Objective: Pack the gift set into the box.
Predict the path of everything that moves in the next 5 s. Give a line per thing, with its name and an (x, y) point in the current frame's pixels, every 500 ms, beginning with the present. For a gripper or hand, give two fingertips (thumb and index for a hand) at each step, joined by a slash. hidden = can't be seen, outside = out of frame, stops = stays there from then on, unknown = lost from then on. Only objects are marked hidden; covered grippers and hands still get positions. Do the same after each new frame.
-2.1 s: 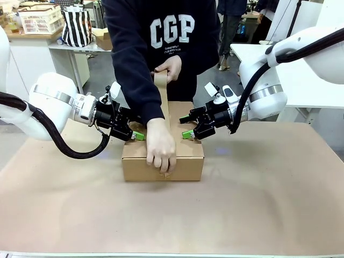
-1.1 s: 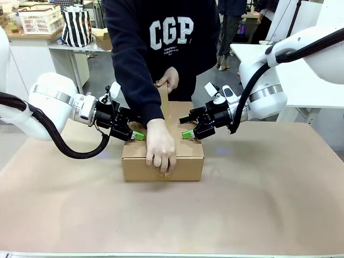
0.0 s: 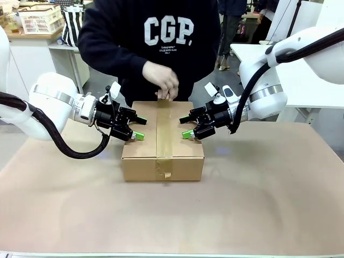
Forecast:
hand on the left: (173, 91)/(171, 101) (176, 98)/(171, 104) (173, 99)/(169, 106) (171, 100)/(167, 107) (174, 97)/(170, 102) (173, 95)/(170, 100) (174, 95)/(171, 101) (175, 95)/(171, 101) (173, 98)/(169, 105) (172, 101)/(166, 110) (171, 105)/(165, 115)
hand on the right: (156, 94)/(167, 99) (160, 96)/(170, 101) (163, 92)/(173, 100) (163, 92)/(173, 101) (163, 92)/(173, 100) (163, 92)/(173, 100) (164, 94)/(174, 101) (168, 98)/(176, 102) (167, 97)/(174, 102) (166, 96)/(172, 101) (164, 95)/(170, 101)

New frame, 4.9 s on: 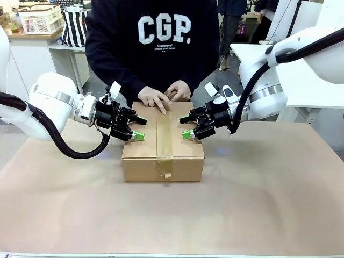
hand on the left: (170, 104)/(164, 113) (175, 110)/(165, 121) (179, 116)/(165, 128) (181, 117)/(166, 131) (176, 98)/(170, 111) (172, 84)/(169, 89) (169, 82)/(166, 88) (163, 79)/(162, 85) (160, 87)/(161, 84) (168, 83)/(164, 88) (167, 82)/(164, 87)
hand on the right: (164, 96)/(171, 101) (164, 94)/(168, 101) (163, 93)/(166, 100) (163, 90)/(164, 98) (175, 84)/(177, 91) (187, 82)/(189, 89) (185, 80)/(186, 87) (182, 76)/(184, 83) (183, 79)/(184, 85) stops
robot's left gripper: (144, 138)/(147, 123) (144, 138)/(147, 123) (144, 138)/(147, 123) (144, 138)/(147, 123) (144, 138)/(147, 123) (144, 138)/(147, 123) (144, 138)/(147, 123) (144, 138)/(147, 123) (144, 138)/(147, 123) (120, 118)/(127, 113) (25, 95)/(52, 110)
robot's right gripper: (179, 123)/(182, 136) (179, 123)/(182, 136) (179, 123)/(182, 136) (179, 123)/(182, 136) (179, 123)/(182, 136) (179, 123)/(182, 136) (179, 123)/(182, 136) (179, 123)/(182, 136) (179, 123)/(182, 135) (198, 115)/(203, 117) (256, 118)/(271, 102)

